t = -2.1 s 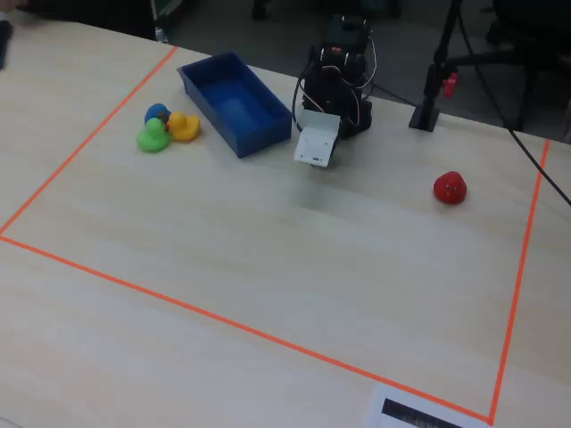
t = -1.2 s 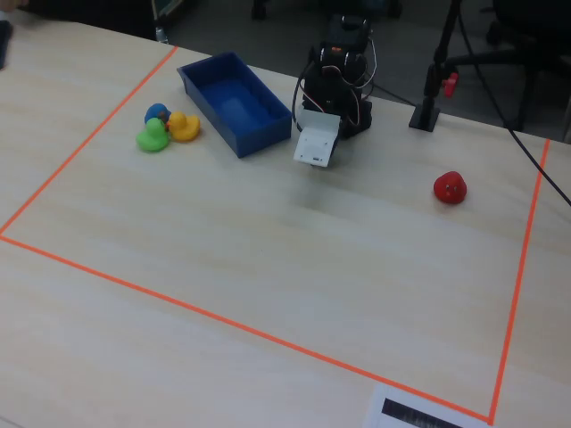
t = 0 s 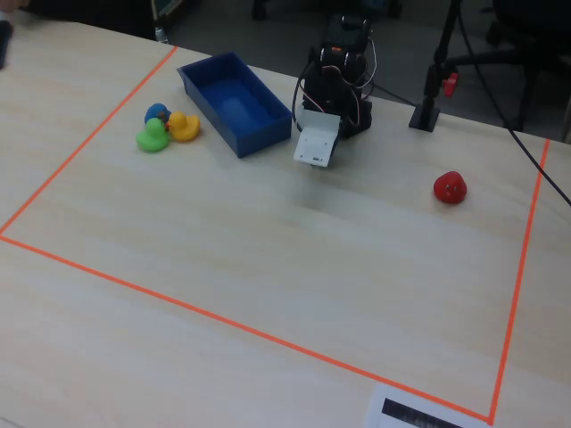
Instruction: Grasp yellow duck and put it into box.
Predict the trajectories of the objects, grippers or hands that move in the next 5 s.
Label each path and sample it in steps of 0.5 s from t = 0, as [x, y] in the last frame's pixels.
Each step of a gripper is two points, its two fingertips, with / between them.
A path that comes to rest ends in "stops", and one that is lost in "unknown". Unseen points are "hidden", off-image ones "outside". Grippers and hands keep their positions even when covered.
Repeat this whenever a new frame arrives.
yellow rubber duck: [183, 128] [183, 128] [183, 128] [183, 128] [183, 128] [183, 128] [183, 128] [183, 127] [183, 125] [176, 116] [183, 104]
blue rubber duck: [158, 116] [158, 116] [158, 116] [158, 116] [158, 116] [158, 116] [158, 116] [158, 116] [157, 116] [148, 114] [145, 113]
gripper: [315, 167]/[315, 167] [315, 167]/[315, 167] [314, 172]/[314, 172] [225, 128]/[238, 135] [146, 68]/[138, 80] [189, 71]/[180, 95] [185, 88]/[184, 114] [183, 106]/[184, 132] [181, 110]/[181, 137] [175, 118]/[176, 128] [176, 114]/[176, 117]

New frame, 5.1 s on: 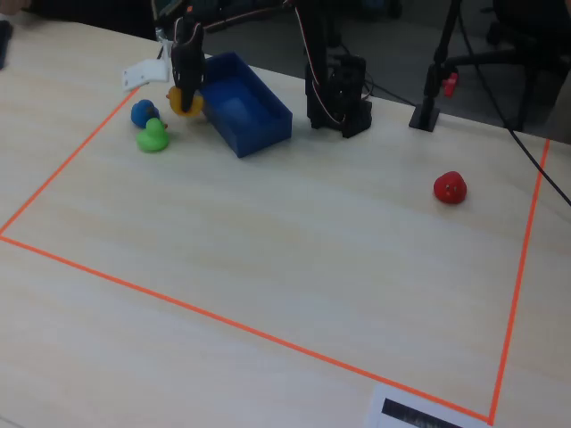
yellow rubber duck: [186, 102] [202, 88] [219, 74] [231, 74] [234, 95] [243, 89] stops
gripper: [182, 107]/[183, 110] [207, 103]/[208, 106] [215, 79]/[215, 82] [237, 75]/[236, 78] [232, 85]/[230, 97] [223, 74]/[217, 85] [224, 88]/[224, 88] [310, 153]/[310, 153] [314, 165]/[314, 165] [314, 166]/[318, 167] [314, 166]/[318, 167]

